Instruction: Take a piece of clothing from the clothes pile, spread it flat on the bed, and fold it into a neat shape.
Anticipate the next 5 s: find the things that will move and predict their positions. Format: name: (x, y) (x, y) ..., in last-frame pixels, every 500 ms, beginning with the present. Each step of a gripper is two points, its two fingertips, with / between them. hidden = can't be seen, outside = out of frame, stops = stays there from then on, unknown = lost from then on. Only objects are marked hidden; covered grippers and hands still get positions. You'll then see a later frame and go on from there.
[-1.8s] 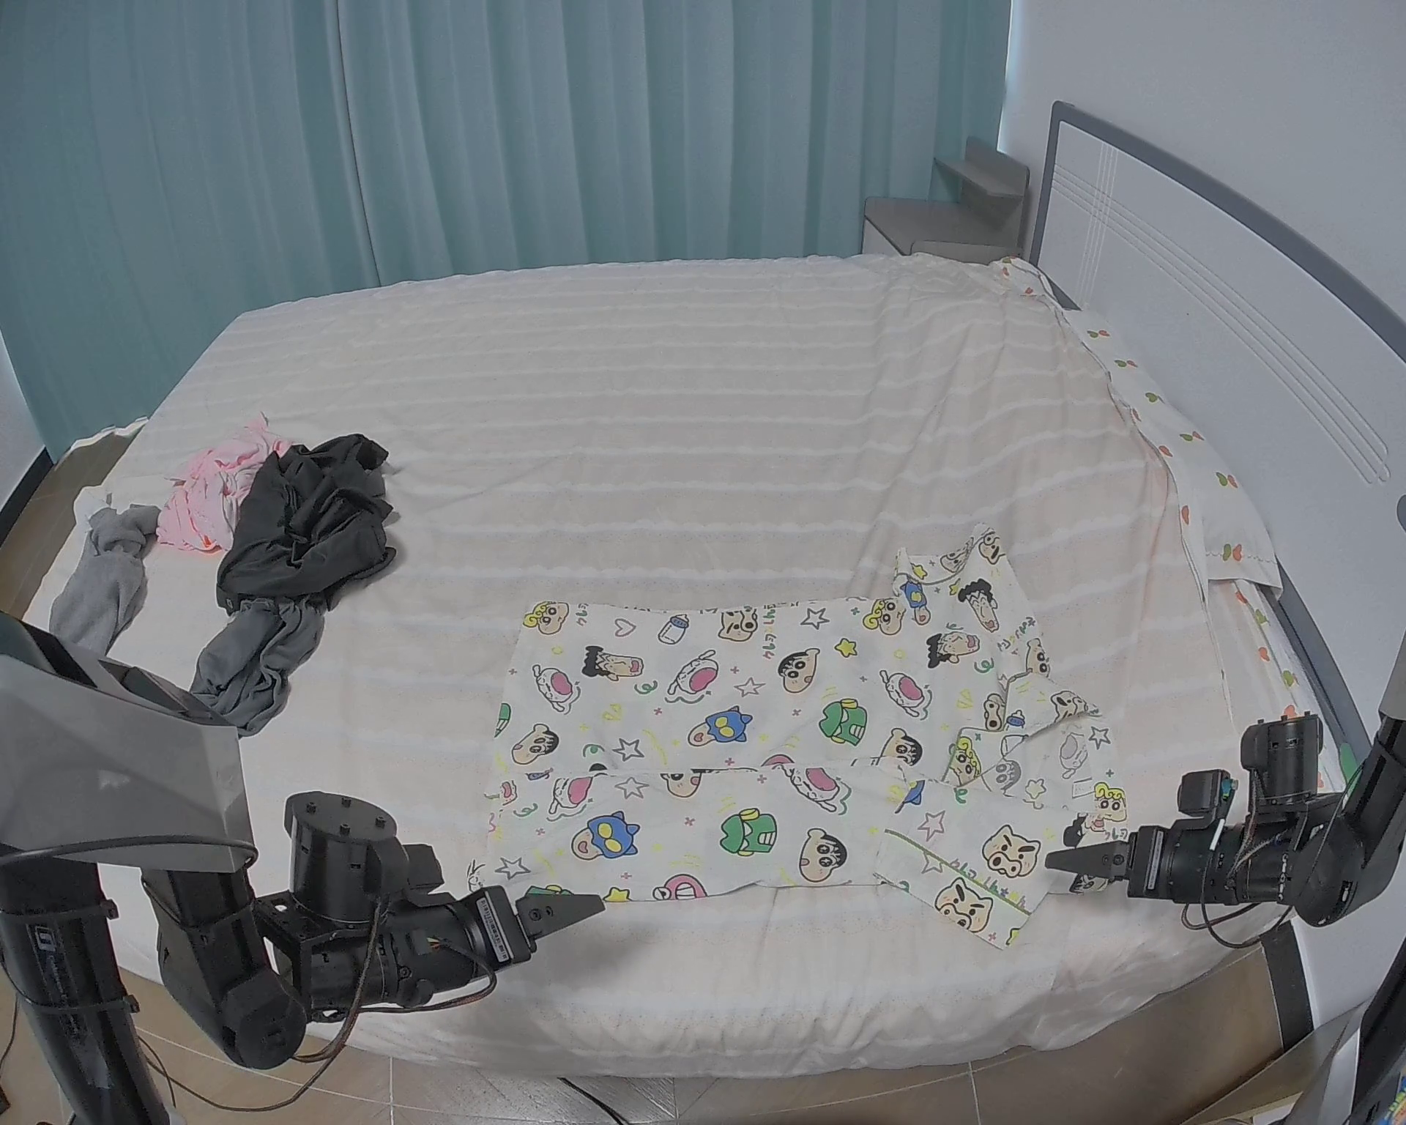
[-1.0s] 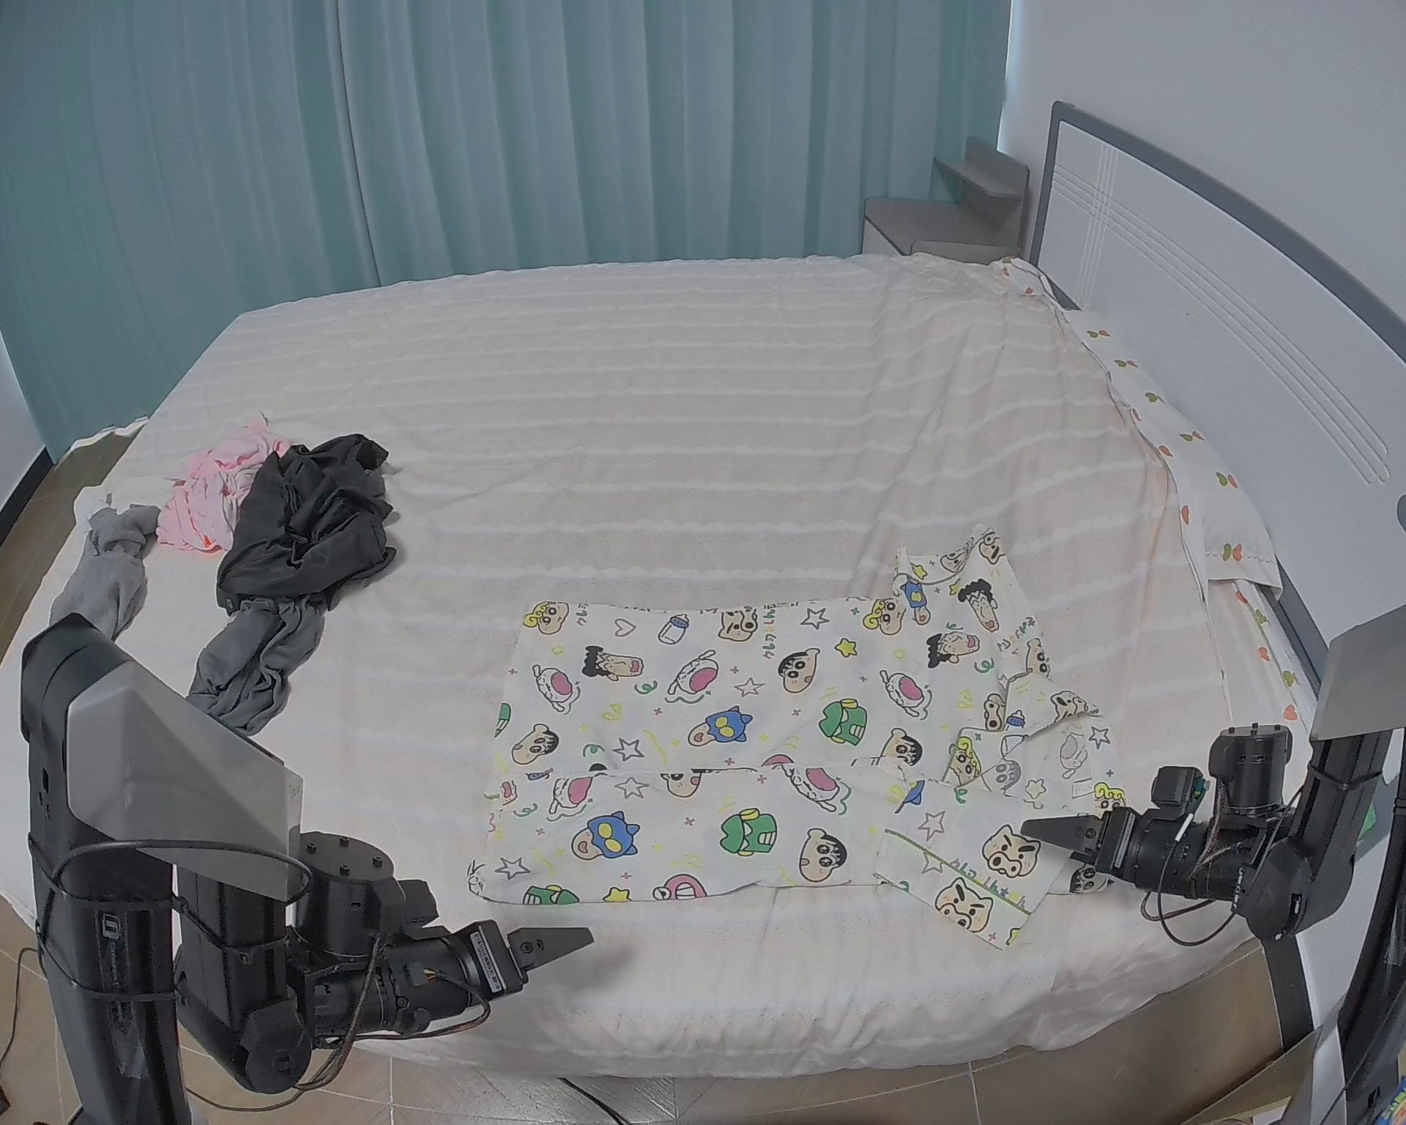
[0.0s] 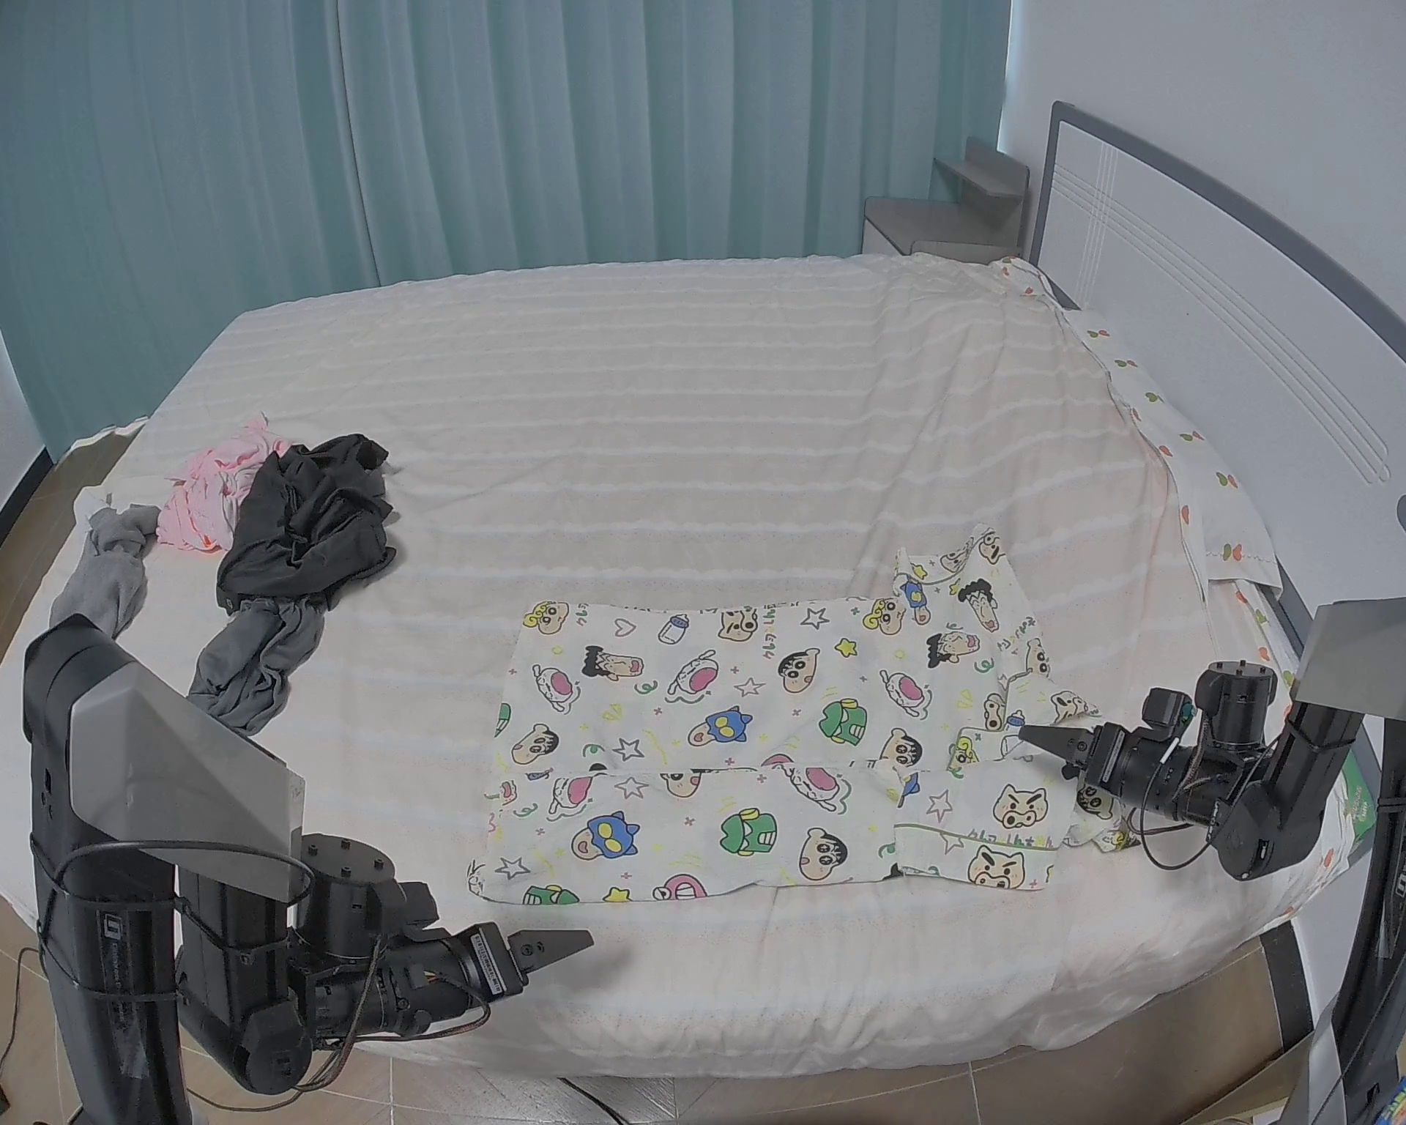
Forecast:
robot's right gripper: (1023, 723)/(1069, 746) (1032, 692)/(1074, 722) (1027, 667)/(1068, 698) (1051, 686)/(1089, 725) (1094, 674)/(1128, 721) (991, 749)/(1034, 787) (998, 772)/(1041, 811) (961, 806)/(1009, 839) (888, 793)/(945, 847) (879, 796)/(938, 848) (907, 823)/(915, 830)

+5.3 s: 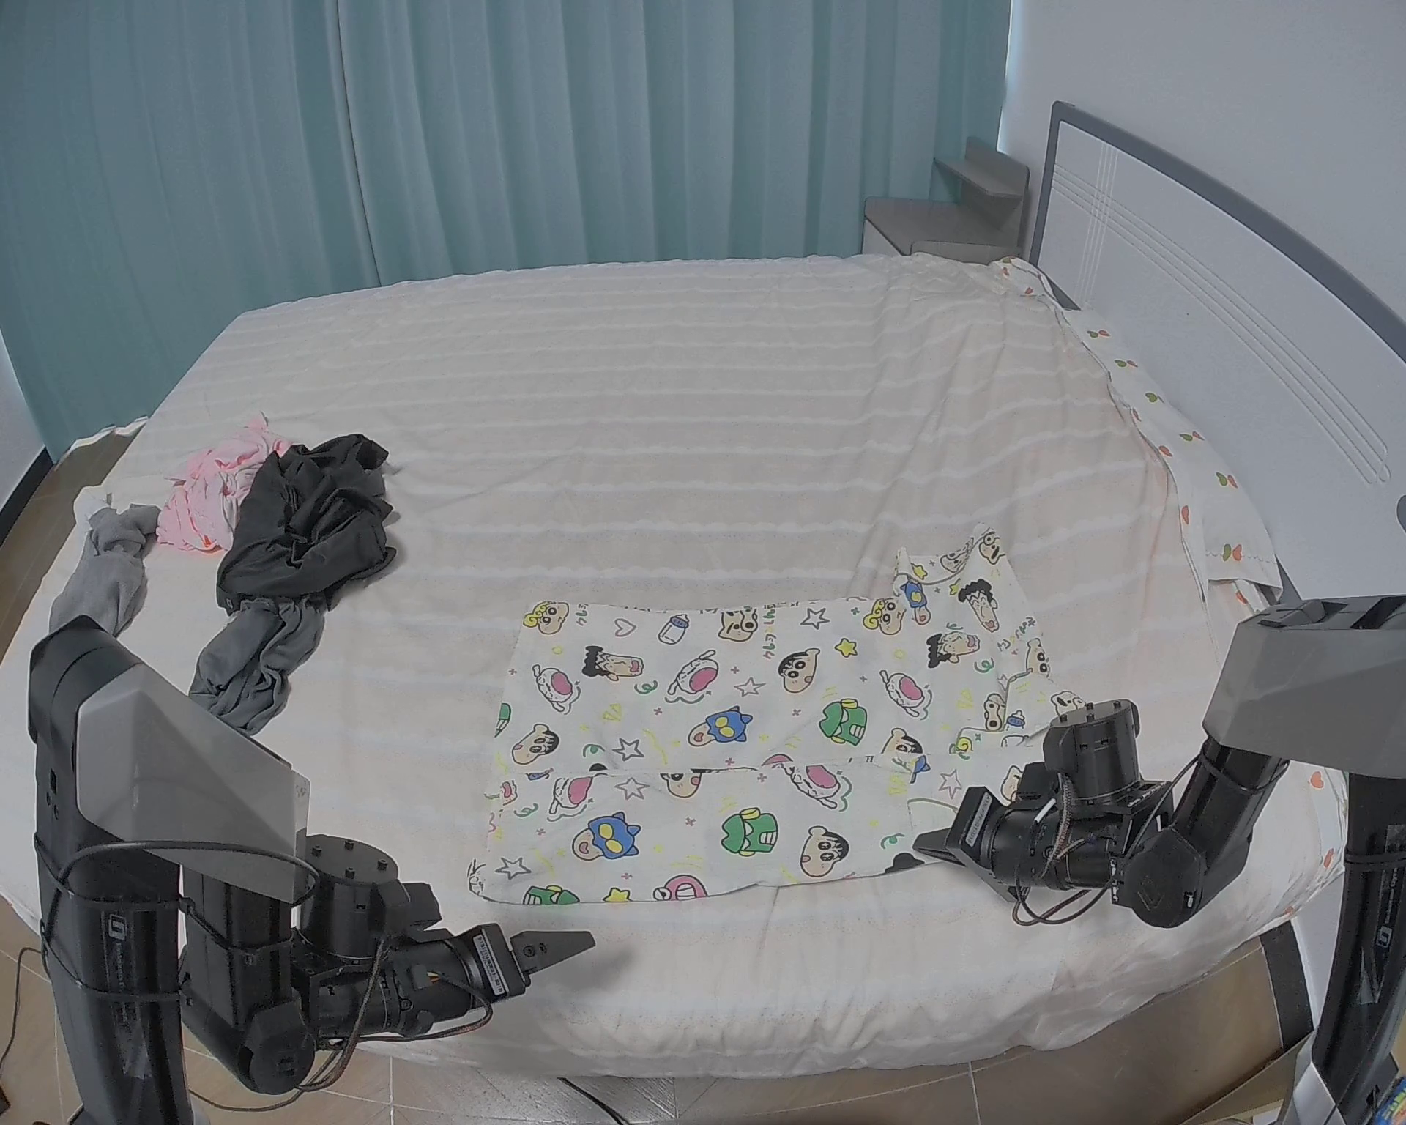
robot's right gripper: (914, 831)/(917, 834) (905, 825)/(938, 852) (884, 792)/(943, 843) (923, 820)/(925, 822) (944, 840)/(946, 842) (899, 799)/(952, 842) (898, 773)/(951, 817) (931, 811)/(934, 814) (953, 819)/(956, 821) (913, 793)/(978, 845) (951, 778)/(1012, 836)

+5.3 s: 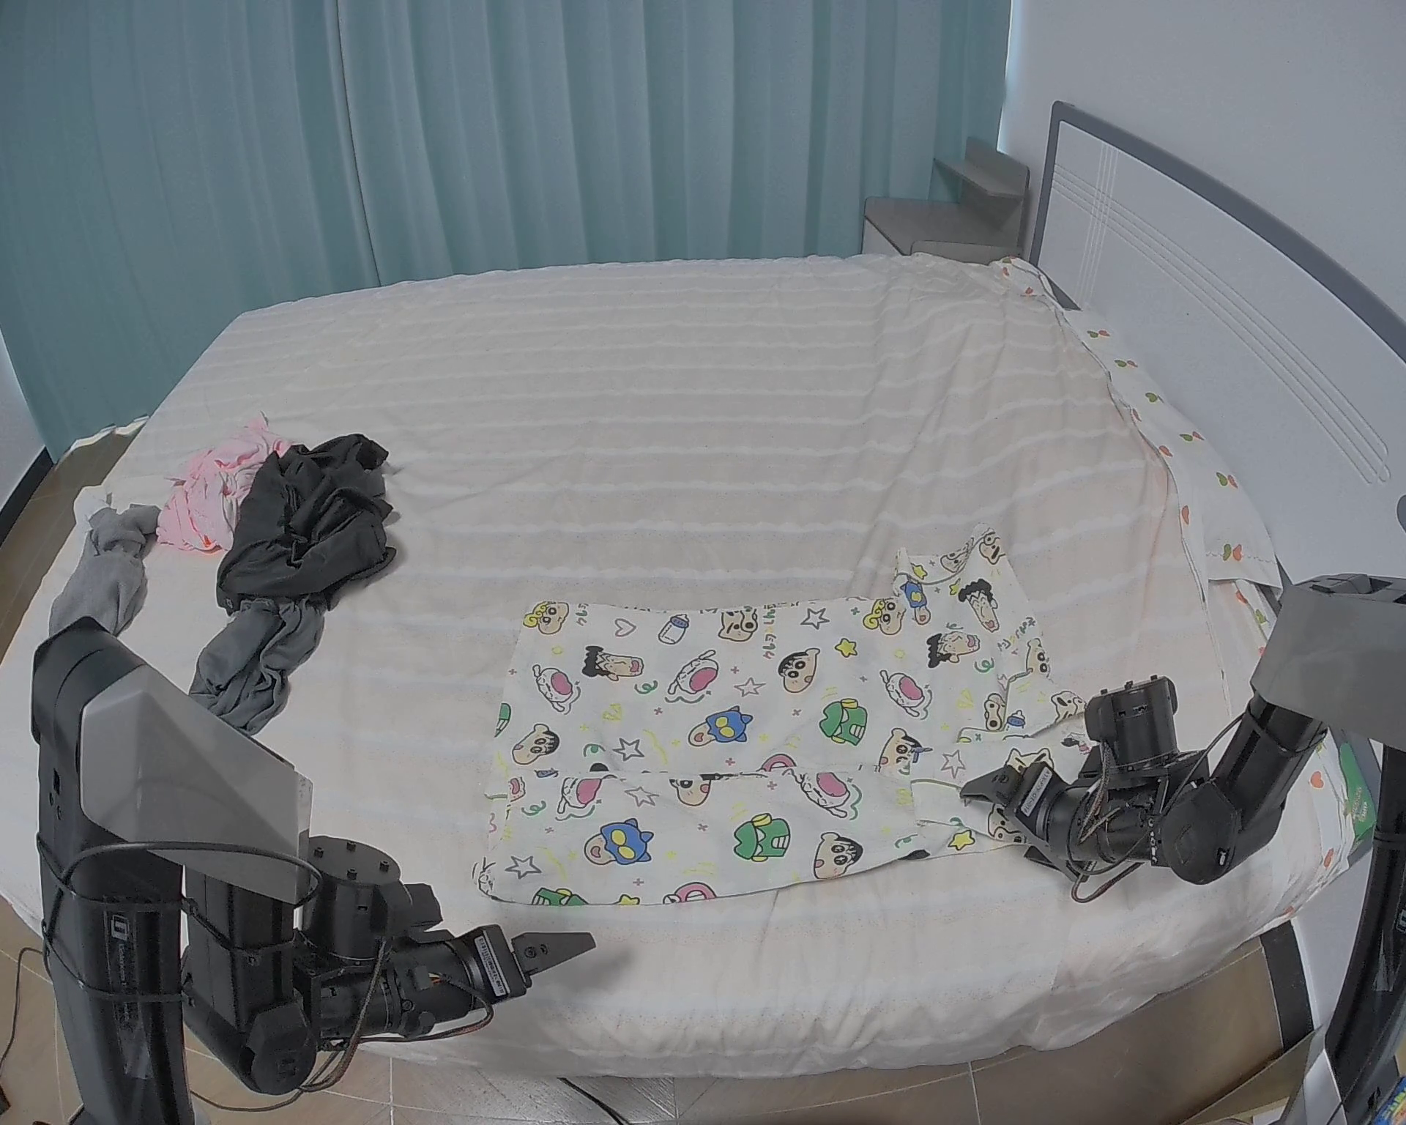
white cartoon-print shirt: (811, 732) (811, 732) (811, 732) (811, 732) (811, 732) (808, 765) (804, 807) (800, 848) stops
robot's left gripper: (512, 969)/(586, 938) (512, 970)/(586, 938) (512, 970)/(586, 939) (512, 970)/(586, 939) (512, 970)/(586, 938) (509, 962)/(584, 930) (509, 958)/(583, 925) (490, 921)/(565, 884) (461, 804)/(547, 781) (466, 692)/(552, 681) (489, 720)/(572, 706)
robot's right gripper: (965, 782)/(1026, 841) (1010, 832)/(1013, 834) (1027, 832)/(1030, 834) (1047, 831)/(1050, 833) (1028, 841)/(1036, 848) (986, 778)/(1039, 831) (1009, 782)/(1055, 830) stops

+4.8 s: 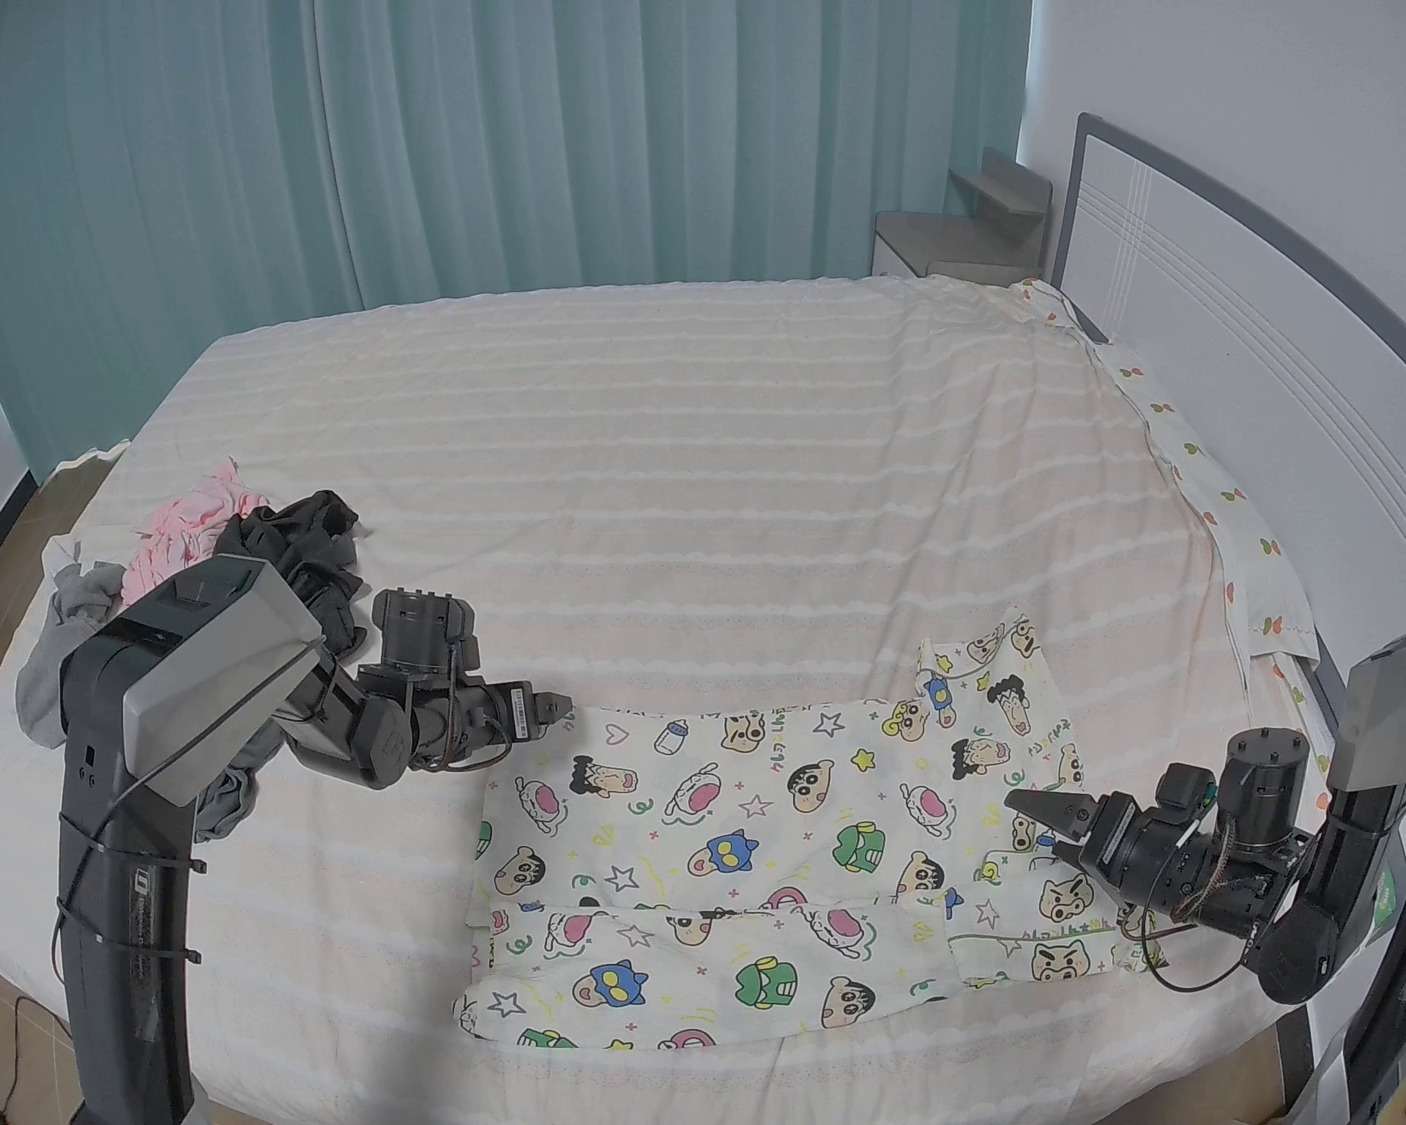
white cartoon-print shirt: (802, 853) (802, 853) (800, 851) (797, 850) (795, 850) (795, 849) (795, 847) (795, 842) (794, 823) (793, 804) (795, 807)
robot's left gripper: (478, 705)/(561, 697) (514, 726)/(596, 711) (546, 717)/(550, 716) (518, 697)/(521, 696) (512, 691)/(516, 690) (511, 691)/(515, 690) (508, 690)/(511, 689) (498, 671)/(501, 670) (486, 635)/(490, 634) (481, 609)/(485, 608) (479, 622)/(483, 621)
robot's right gripper: (1012, 788)/(1057, 836) (1011, 790)/(1056, 838) (1015, 765)/(1065, 815) (1046, 640)/(1106, 671) (987, 658)/(1049, 672) (979, 656)/(1017, 665) (1019, 657)/(1022, 658) (1031, 635)/(1033, 636) (1036, 607)/(1038, 607) (1036, 577)/(1038, 578) (1043, 599)/(1046, 600)

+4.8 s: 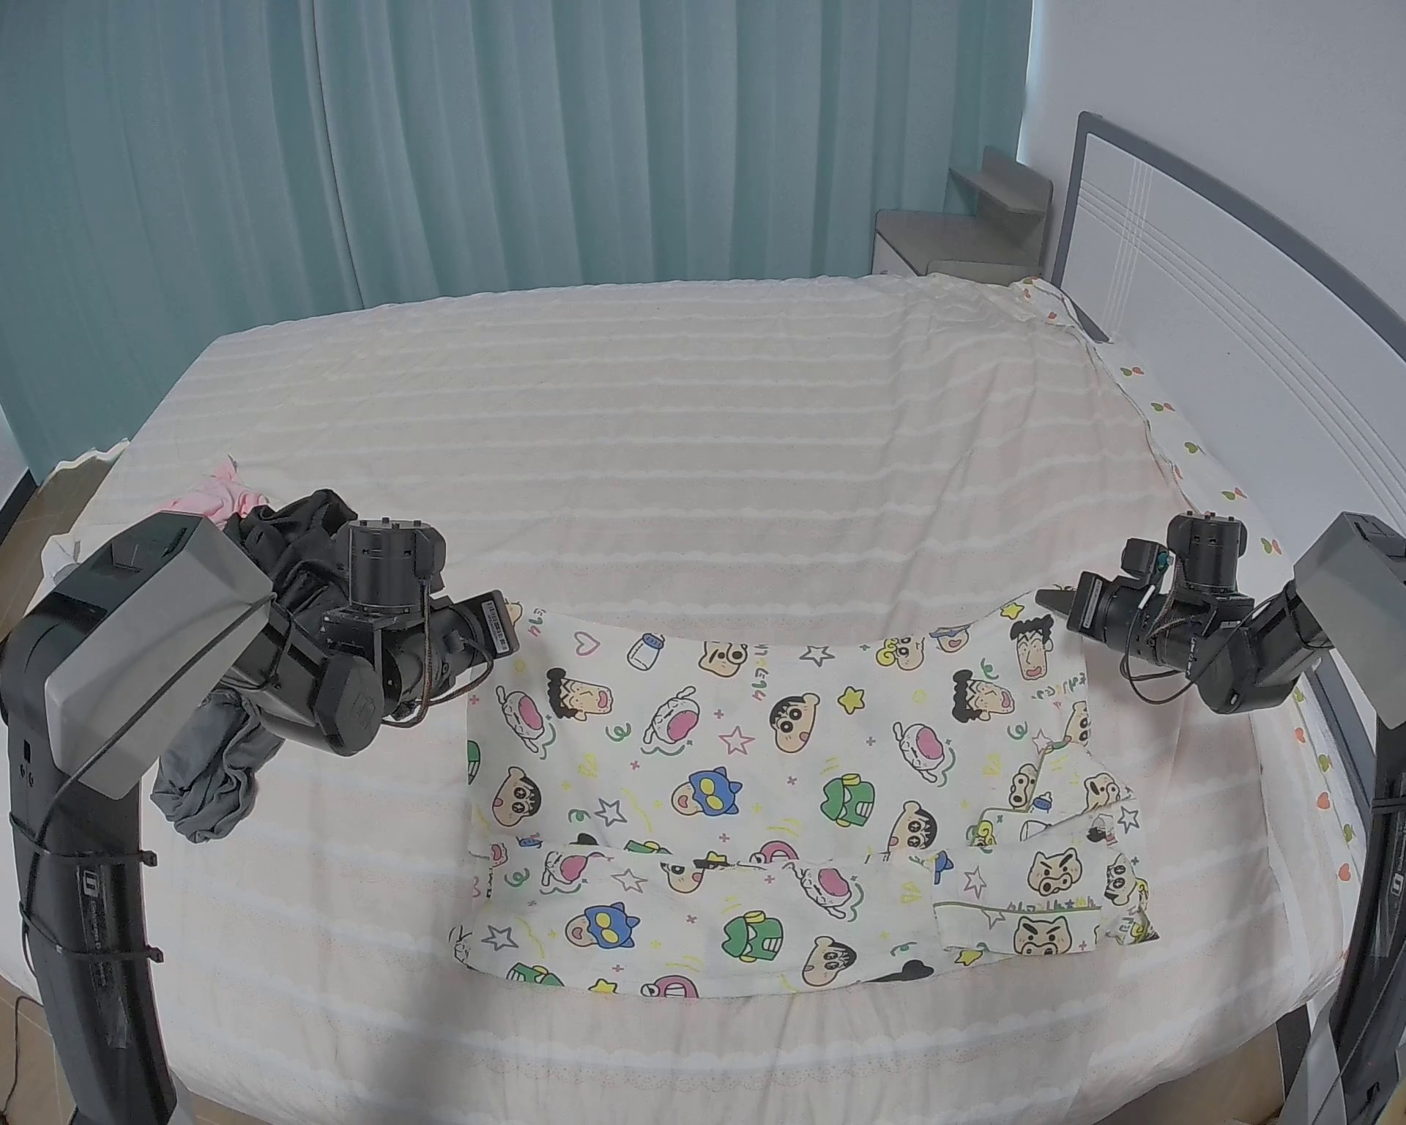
white cartoon-print shirt: (793, 802) (797, 816) (802, 833) (804, 866) (804, 872) stops
robot's left gripper: (480, 613)/(484, 612) (477, 635)/(481, 634) (472, 666)/(476, 665) (476, 713)/(481, 712) (485, 771)/(489, 770) (480, 821)/(484, 820) (488, 841)/(492, 841) (444, 837)/(534, 822) (420, 839)/(500, 804) (426, 857)/(485, 800) (430, 900)/(484, 838)
robot's right gripper: (1041, 586)/(1043, 587) (1055, 608)/(1057, 609) (1061, 672)/(1063, 672) (1056, 751)/(1058, 750) (1056, 804)/(1058, 804) (1067, 837)/(1069, 836) (1063, 858)/(1065, 857) (1052, 854)/(1099, 850) (1102, 819)/(1149, 819) (1080, 765)/(1127, 770) (1026, 761)/(1070, 763)

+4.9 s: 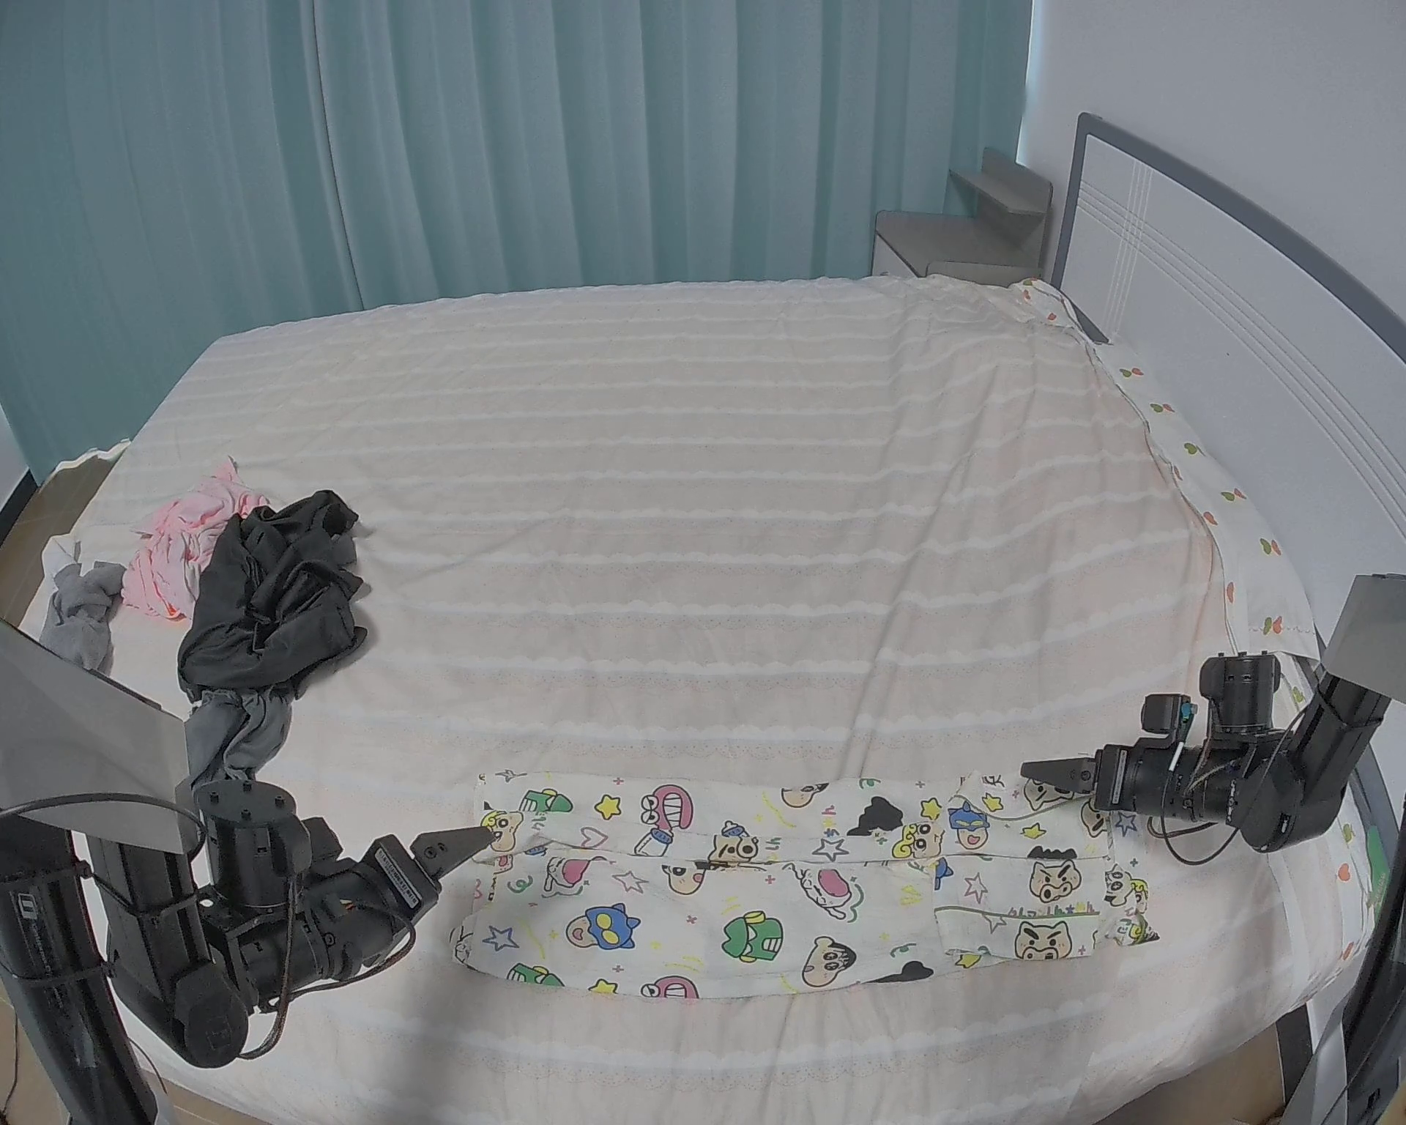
robot's left gripper: (430, 894)/(483, 832) (435, 909)/(490, 848) (436, 911)/(491, 851) (436, 911)/(491, 851) (437, 916)/(494, 856) stops
robot's right gripper: (1026, 758)/(1079, 762) (1056, 740)/(1059, 740) (1056, 746)/(1066, 746) (1036, 706)/(1097, 712) (928, 744)/(1009, 738) (909, 767)/(994, 758) (956, 770)/(960, 769) (942, 756)/(946, 756) (927, 758)/(940, 757) (915, 743)/(1002, 761) (972, 799)/(1044, 837)

